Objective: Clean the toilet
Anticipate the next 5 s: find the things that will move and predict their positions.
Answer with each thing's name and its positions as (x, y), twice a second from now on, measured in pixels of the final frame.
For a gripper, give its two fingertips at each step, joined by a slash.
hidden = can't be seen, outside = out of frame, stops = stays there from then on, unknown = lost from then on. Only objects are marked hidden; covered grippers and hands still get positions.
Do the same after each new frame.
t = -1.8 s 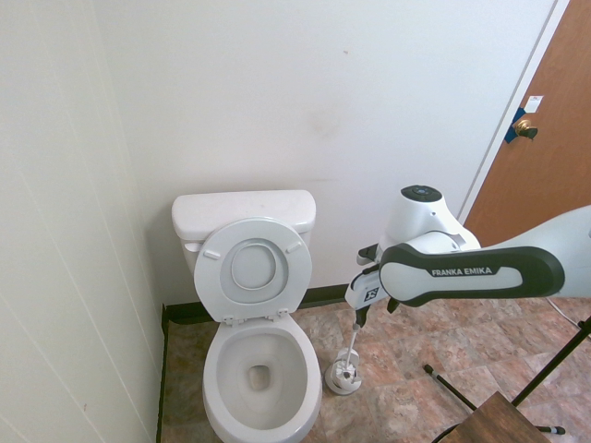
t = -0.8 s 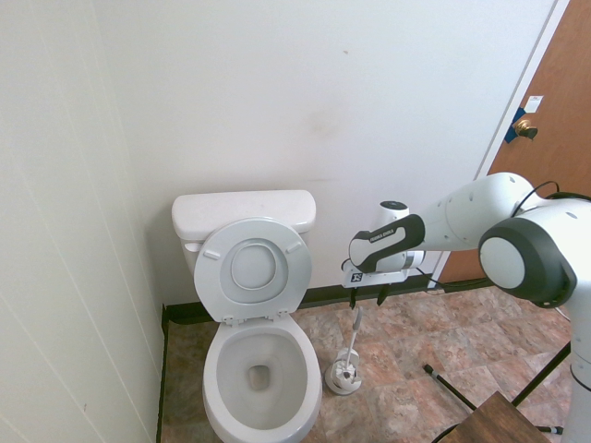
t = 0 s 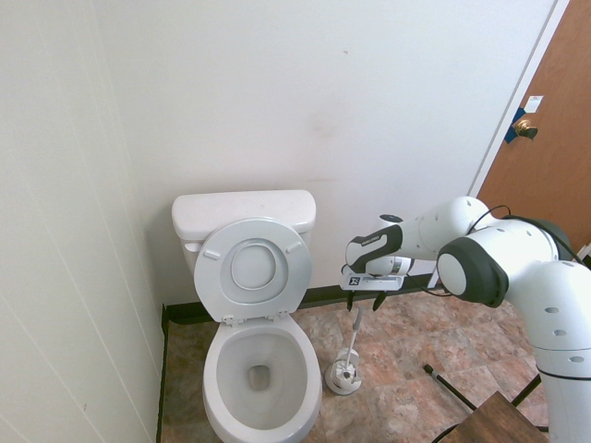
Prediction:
white toilet brush: (350, 352) (350, 352) (350, 352) (350, 352) (350, 352) (350, 351) (349, 351) (353, 349) (360, 344) (368, 340) (369, 329)
robot gripper: (349, 312)/(374, 311) (347, 316)/(371, 315) (344, 324)/(368, 323) (342, 323)/(366, 323) (342, 322)/(365, 322) (346, 322)/(363, 322) (351, 323)/(361, 322) (357, 322)/(364, 321) (366, 318)/(373, 317) (375, 315)/(383, 314) (379, 303)/(386, 302)

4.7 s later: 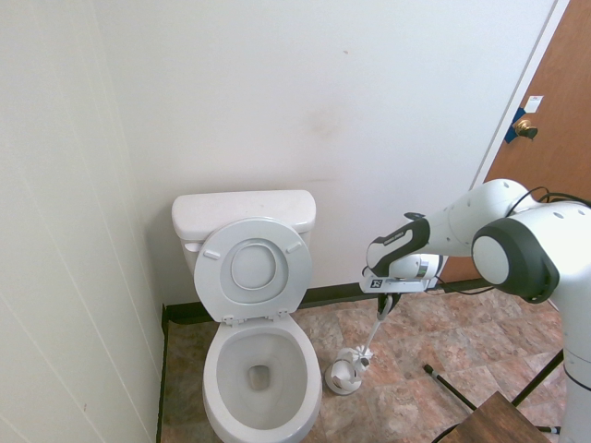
white toilet brush: (371, 338) (368, 320) (346, 310) (307, 317) (280, 321) (271, 329) (261, 338) (248, 344) (240, 353) (241, 365) (250, 373)
robot gripper: (380, 314)/(387, 313) (379, 294)/(386, 293) (356, 282)/(364, 280) (316, 288)/(324, 287) (286, 296)/(293, 294) (275, 305)/(282, 303) (261, 318)/(269, 316) (246, 324)/(253, 322) (232, 331)/(239, 328) (231, 348)/(238, 345) (243, 363)/(251, 359)

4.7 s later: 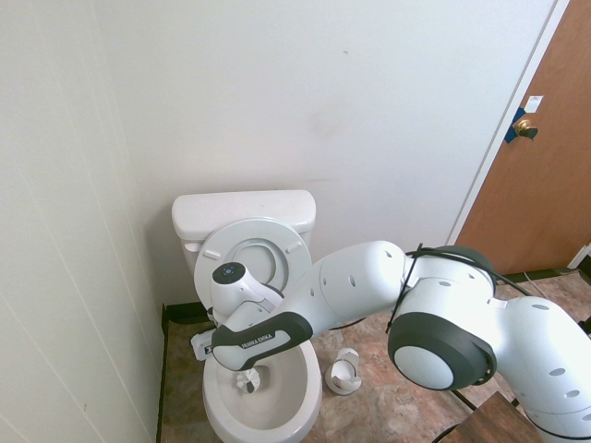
white toilet brush: (242, 368) (253, 376) (265, 374) (276, 358) (280, 347) (269, 352) (263, 356) (278, 332) (316, 309) (342, 309) (350, 317)
robot gripper: (232, 355)/(239, 352) (249, 366)/(256, 363) (266, 366)/(273, 363) (281, 350)/(287, 347) (286, 336)/(293, 334) (269, 331)/(276, 329) (261, 328)/(268, 326) (280, 297)/(289, 295) (323, 271)/(332, 269) (350, 272)/(359, 270) (357, 281)/(366, 280)

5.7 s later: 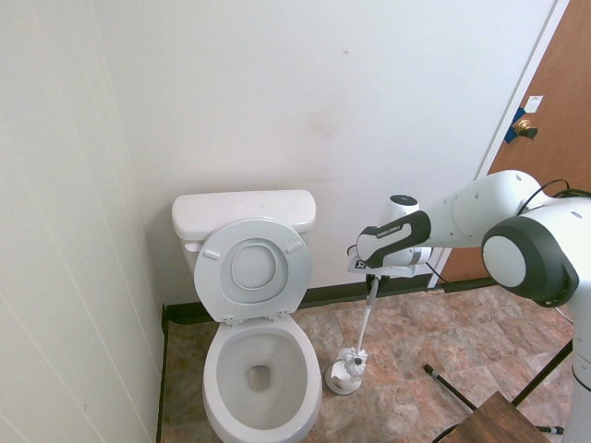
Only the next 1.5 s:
white toilet brush: (363, 330) (361, 332) (359, 335) (354, 344)
robot gripper: (368, 294)/(376, 294) (365, 298)/(373, 299) (363, 303)/(371, 304) (358, 313)/(365, 314)

